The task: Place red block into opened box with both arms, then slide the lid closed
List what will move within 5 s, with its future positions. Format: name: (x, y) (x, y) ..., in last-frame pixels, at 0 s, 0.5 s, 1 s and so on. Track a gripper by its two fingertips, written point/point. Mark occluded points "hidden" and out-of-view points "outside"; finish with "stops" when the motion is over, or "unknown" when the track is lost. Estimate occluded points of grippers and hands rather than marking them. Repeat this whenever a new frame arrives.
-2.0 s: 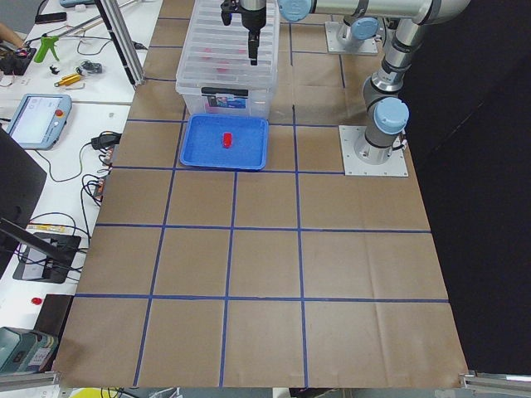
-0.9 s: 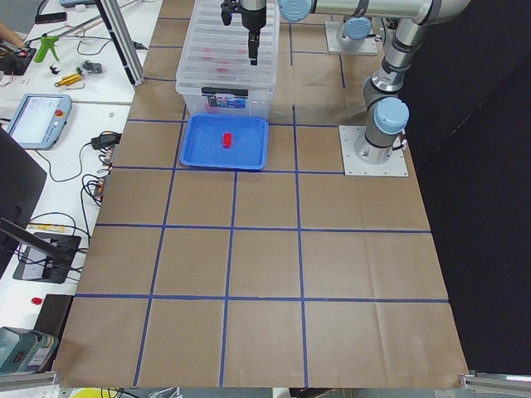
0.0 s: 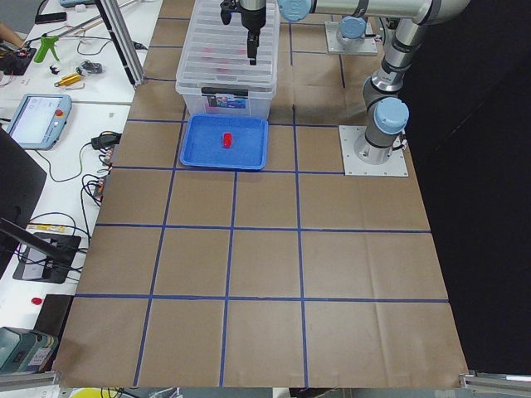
red block: (227, 140) (227, 140) (227, 140) (227, 140) (227, 140) (227, 140) (227, 140) (227, 140) (227, 133) (227, 125) (231, 97)
clear ribbed plastic lid: (231, 35) (231, 35) (232, 29) (233, 23) (234, 19) (234, 15) stops
robot's left gripper: (253, 65)/(256, 49) (249, 66)/(261, 51) (242, 72)/(263, 62) (235, 80)/(260, 77) (225, 104)/(249, 103) (217, 124)/(240, 124) (212, 132)/(233, 132) (215, 141)/(235, 143) (221, 141)/(231, 142) (223, 128)/(231, 128) (228, 99)/(237, 99)
robot's right gripper: outside (254, 2)/outside outside outside outside outside outside outside outside outside outside

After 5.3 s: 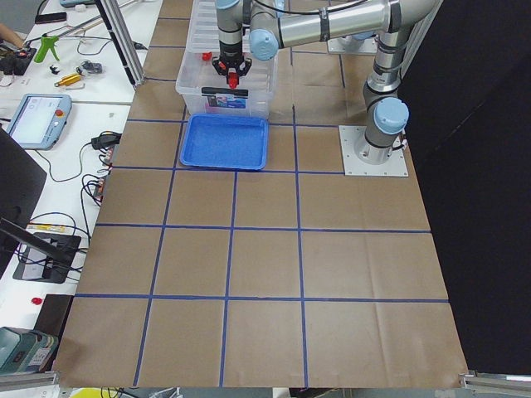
robot's left gripper: (230, 81)/(239, 82) (235, 79)/(243, 79) (235, 92)/(242, 92) (235, 99)/(242, 99) (228, 94)/(245, 93) (232, 72)/(252, 71) (234, 52)/(256, 47) (238, 55)/(252, 43) (246, 62)/(250, 47) (252, 66)/(254, 50) (253, 65)/(254, 49)

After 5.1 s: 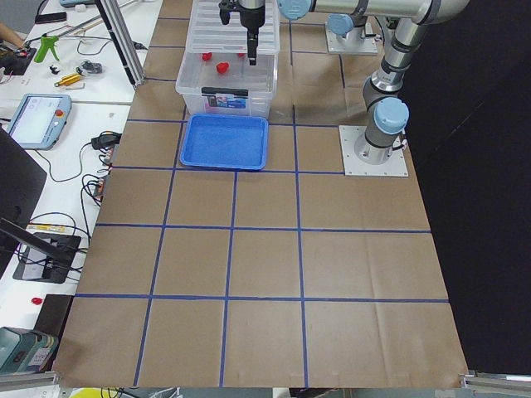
clear ribbed plastic lid: (235, 12) (234, 16) (232, 20) (232, 24) (231, 29) (230, 34) stops

